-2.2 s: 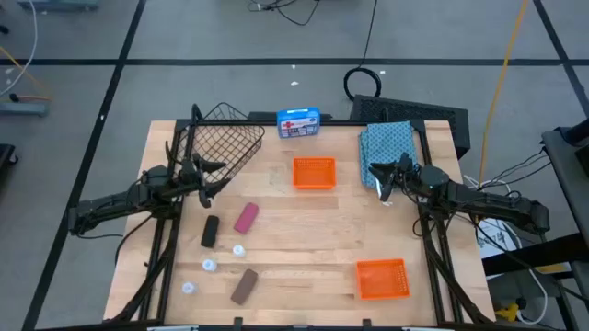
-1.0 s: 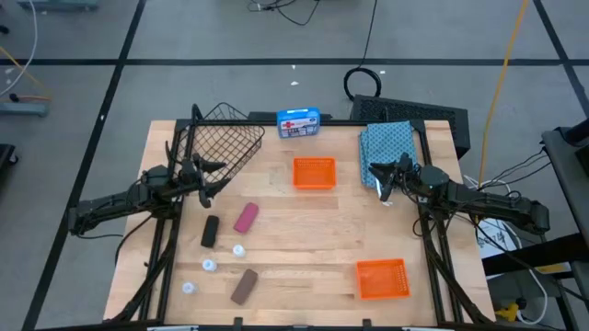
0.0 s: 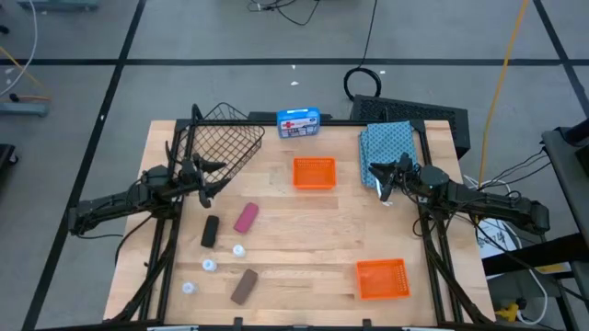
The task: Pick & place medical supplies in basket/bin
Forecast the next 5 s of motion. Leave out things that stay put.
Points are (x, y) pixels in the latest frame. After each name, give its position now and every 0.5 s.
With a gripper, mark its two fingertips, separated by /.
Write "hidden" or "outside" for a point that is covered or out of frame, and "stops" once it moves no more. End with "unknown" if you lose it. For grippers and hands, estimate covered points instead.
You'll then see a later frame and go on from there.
robot's left gripper: (228, 165)/(231, 180) (228, 165)/(231, 180) (228, 165)/(231, 180) (228, 165)/(231, 180) (228, 165)/(231, 180) (228, 165)/(231, 180) (225, 161)/(226, 173) (225, 161)/(225, 173) (226, 168)/(223, 179) (223, 199)/(228, 209) (201, 228)/(214, 236)

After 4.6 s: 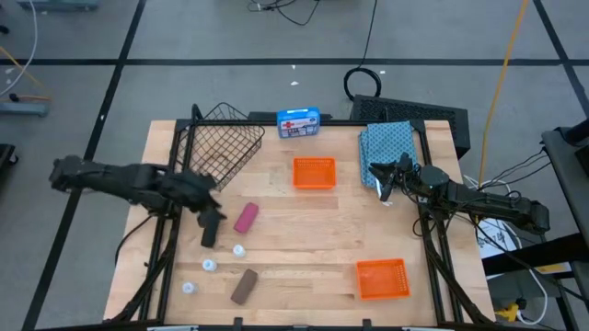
black bandage roll: (210, 231) hidden hidden hidden (212, 229) (226, 218) (255, 202) (275, 171) (291, 153) (298, 158) (298, 168)
robot's left gripper: (223, 212)/(228, 222) (197, 227)/(212, 233) (199, 234)/(216, 239) (203, 239)/(217, 242) (208, 238)/(215, 240) (222, 229)/(228, 231) (264, 208)/(266, 213) (276, 170)/(278, 176) (295, 160)/(296, 166) (296, 160)/(297, 167) (297, 169)/(298, 176)
robot's right gripper: (369, 171)/(370, 168) (369, 171)/(370, 168) (369, 171)/(370, 168) (369, 171)/(370, 168) (369, 171)/(370, 168) (369, 171)/(370, 168) (369, 171)/(370, 168) (369, 171)/(370, 168) (369, 171)/(370, 168) (371, 162)/(372, 161) (360, 149)/(361, 146)

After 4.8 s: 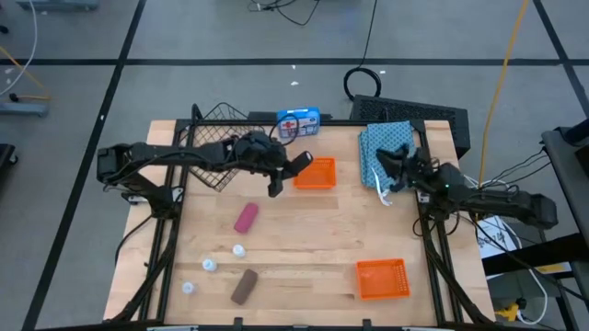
black bandage roll: (299, 164) (296, 173) (294, 181) (296, 183) (296, 186) (297, 186) (297, 188) (313, 203) (310, 202) (306, 183) (311, 180)
robot's left gripper: (297, 168)/(298, 175) (295, 176)/(296, 183) (292, 183)/(292, 191) (294, 186)/(294, 194) (295, 187)/(296, 195) (293, 182)/(293, 189) (292, 183)/(292, 191) (293, 185)/(292, 194) (302, 185)/(301, 194) (299, 165)/(300, 188) (300, 162)/(300, 185)
robot's right gripper: (375, 153)/(375, 150) (329, 159)/(330, 152) (303, 183)/(304, 165) (300, 189)/(301, 172) (301, 187)/(302, 176) (301, 182)/(301, 179) (309, 192)/(309, 189) (321, 204)/(321, 202) (316, 200)/(316, 197) (318, 185)/(318, 181) (325, 184)/(326, 180)

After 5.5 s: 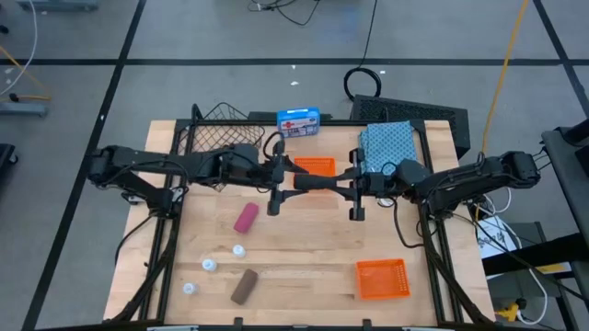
black bandage roll: (311, 182) (310, 183) (310, 184) (310, 184) (309, 185) (312, 185) (321, 196) (322, 196) (323, 196) (323, 196) (348, 216)
robot's left gripper: (309, 173)/(308, 190) (309, 180)/(309, 185) (310, 168)/(309, 191) (310, 171)/(309, 189) (308, 178)/(308, 187) (304, 185)/(304, 190) (315, 194)/(314, 199) (319, 196)/(319, 201) (319, 196)/(319, 201) (317, 194)/(316, 203) (291, 180)/(289, 196)
robot's right gripper: (325, 185)/(325, 181) (324, 186)/(324, 182) (323, 187)/(323, 183) (325, 185)/(325, 181) (323, 187)/(323, 182) (324, 193)/(323, 183) (324, 180)/(327, 164) (320, 208)/(320, 192) (324, 206)/(325, 192) (325, 200)/(324, 196) (350, 216)/(350, 211)

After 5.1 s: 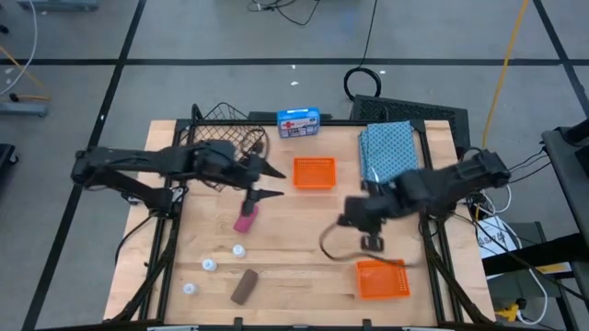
black bandage roll: (353, 221) (371, 274) (378, 280) (380, 276) (378, 274) (379, 276) (381, 283) stops
robot's left gripper: (285, 177)/(283, 193) (266, 164)/(267, 178) (274, 173)/(276, 185) (275, 174)/(277, 186) (275, 174)/(277, 186) (275, 174)/(277, 186) (275, 174)/(277, 186) (272, 184)/(274, 195) (258, 207)/(262, 216) (252, 221)/(255, 228) (248, 216)/(252, 220)
robot's right gripper: (357, 227)/(357, 222) (375, 278)/(375, 274) (386, 281)/(386, 277) (383, 277)/(382, 272) (381, 277)/(380, 270) (381, 279)/(380, 267) (379, 277)/(378, 266) (360, 257)/(358, 245) (353, 248)/(350, 234) stops

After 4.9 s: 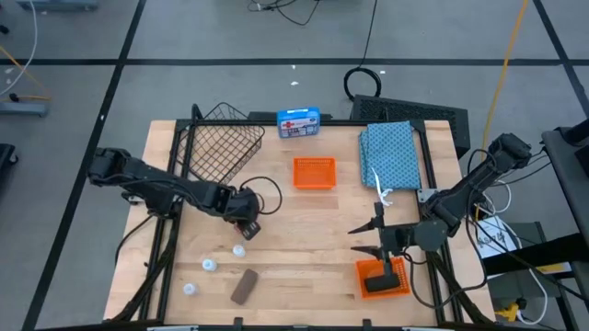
pink bandage roll: (246, 218) hidden (246, 218) (248, 218) (260, 219) (277, 220) (298, 223) (301, 226) stops
robot's left gripper: (248, 216)/(252, 220) (243, 217)/(252, 225) (236, 218)/(248, 227) (233, 224)/(245, 233) (241, 227)/(247, 232) (266, 226)/(269, 232) (291, 226)/(292, 234) (293, 228)/(293, 236) stops
robot's right gripper: (350, 247)/(349, 234) (351, 248)/(349, 235) (351, 248)/(349, 235) (351, 248)/(349, 235) (351, 248)/(349, 235) (351, 248)/(349, 235) (351, 248)/(349, 235) (345, 231)/(345, 218) (331, 227)/(331, 215) (317, 229)/(316, 212) (309, 238)/(304, 217)

